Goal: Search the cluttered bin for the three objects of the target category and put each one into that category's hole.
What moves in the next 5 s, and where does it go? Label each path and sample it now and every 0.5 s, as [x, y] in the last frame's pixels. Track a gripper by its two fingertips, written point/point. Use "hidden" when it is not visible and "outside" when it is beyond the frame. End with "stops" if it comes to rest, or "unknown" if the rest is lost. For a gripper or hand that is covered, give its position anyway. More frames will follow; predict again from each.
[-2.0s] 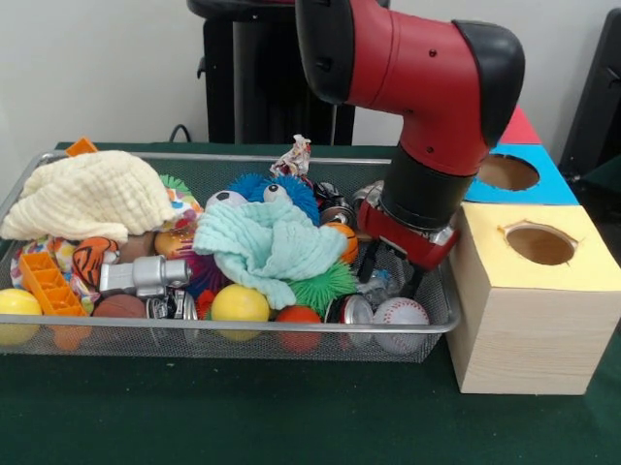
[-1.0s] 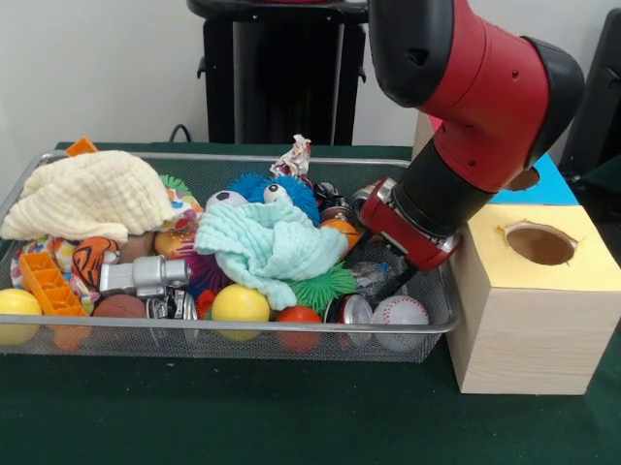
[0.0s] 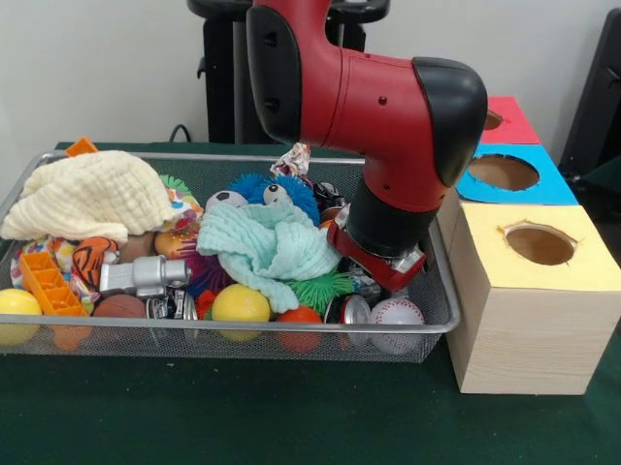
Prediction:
crushed clear plastic bottle: [374, 282] [374, 282] [376, 276] [376, 262] [375, 255] [378, 255] [379, 263] [379, 265] [379, 267] [379, 266] [378, 262]
small orange basketball: [335, 238] [335, 238] [334, 233] [333, 221] [333, 217] [335, 225] stops
white baseball: [397, 326] [397, 326] [398, 325] [400, 323] [400, 323] [400, 323] [400, 323] [400, 323] [400, 323] [399, 316] [398, 312]
gripper: [362, 313]/[335, 293] [363, 312]/[336, 292] [366, 305]/[340, 284] [364, 274]/[341, 252] [367, 270]/[345, 249] [377, 259]/[354, 237] [388, 240]/[364, 218] [392, 241]/[367, 218] [399, 297]/[373, 276] [400, 292]/[375, 271] [395, 278]/[371, 258]

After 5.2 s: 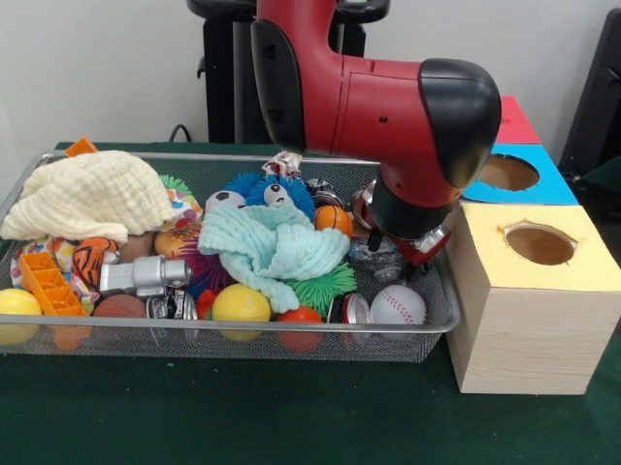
small orange basketball: [332, 225] [331, 226] [331, 226] [333, 227] [335, 232] [335, 232] [336, 238] [334, 238] [333, 238] [332, 237] [329, 235]
gripper: [394, 272]/[370, 251] [390, 265]/[367, 243] [382, 266]/[358, 243] [366, 265]/[344, 241] [341, 256]/[320, 231] [342, 237]/[321, 213] [355, 253]/[333, 230] [362, 267]/[338, 245] [375, 259]/[352, 237] [378, 259]/[355, 237] [381, 262]/[360, 240]

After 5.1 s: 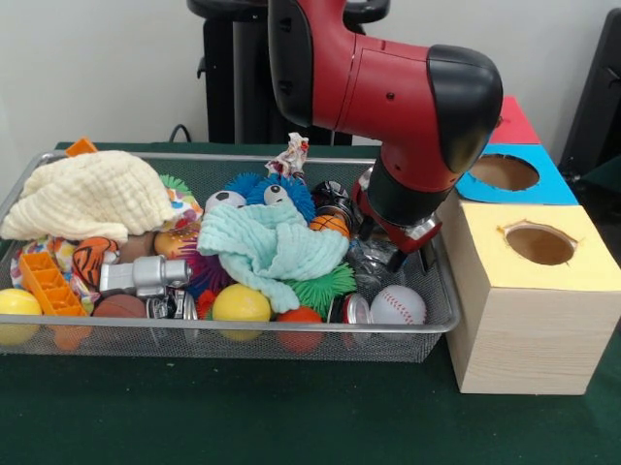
crushed clear plastic bottle: [375, 264] [375, 264] [375, 267] [377, 275] [380, 280] [380, 280] [380, 279] [380, 279] [378, 275] stops
small orange basketball: [329, 234] [329, 234] [329, 238] [336, 241] [342, 239] [337, 241] [337, 241] stops
gripper: [382, 262]/[360, 240] [383, 264]/[362, 242] [384, 266]/[362, 244] [387, 291]/[364, 269] [387, 290]/[365, 268] [387, 290]/[365, 268] [386, 292]/[364, 270] [386, 291]/[364, 269] [388, 288]/[366, 264] [383, 281]/[361, 256] [380, 273]/[359, 248]

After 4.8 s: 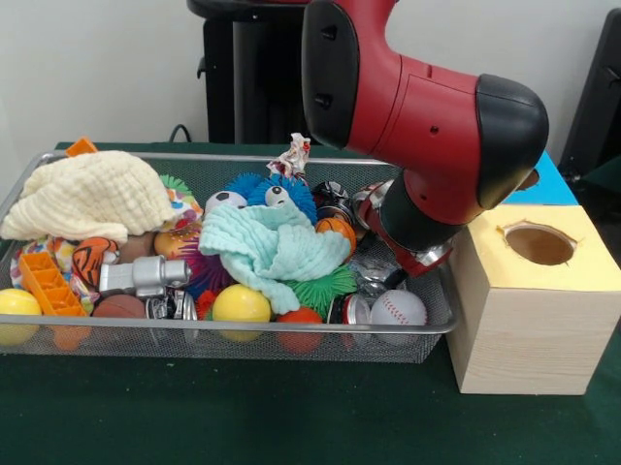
gripper: [380, 277]/[359, 253] [379, 274]/[358, 249] [367, 281]/[347, 257] [364, 277]/[344, 253] [367, 280]/[347, 256] [377, 260]/[357, 237] [390, 245]/[368, 222] [393, 277]/[371, 255] [392, 286]/[371, 263] [390, 291]/[368, 268] [382, 288]/[360, 264]

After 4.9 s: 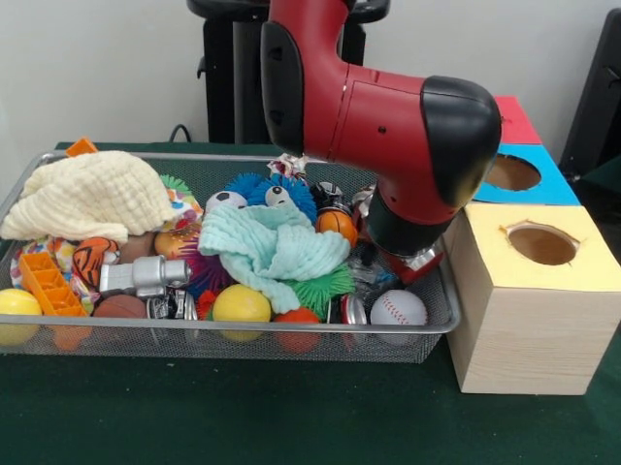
crushed clear plastic bottle: [369, 277] [363, 274] [361, 270] [356, 265] [377, 271] [375, 283] [375, 285] [378, 285] stops
gripper: [385, 289]/[363, 266] [374, 286]/[352, 262] [371, 286]/[349, 262] [347, 279]/[326, 254] [339, 244]/[319, 217] [331, 233]/[311, 204] [348, 262]/[327, 236] [350, 280]/[328, 255] [353, 274]/[330, 249] [356, 277]/[333, 251] [370, 291]/[347, 266]

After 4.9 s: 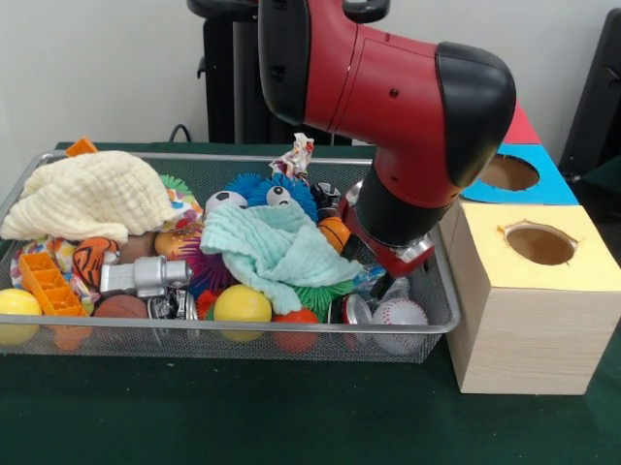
crushed clear plastic bottle: [381, 284] [382, 283] [381, 283] [380, 279] [376, 266] stops
gripper: [365, 288]/[342, 263] [380, 298]/[358, 274] [381, 303]/[359, 279] [379, 291]/[357, 267] [363, 213]/[345, 186] [364, 207]/[346, 179] [373, 276]/[351, 250] [370, 280]/[348, 254] [385, 282]/[362, 257] [383, 285]/[362, 261] [388, 292]/[366, 267]

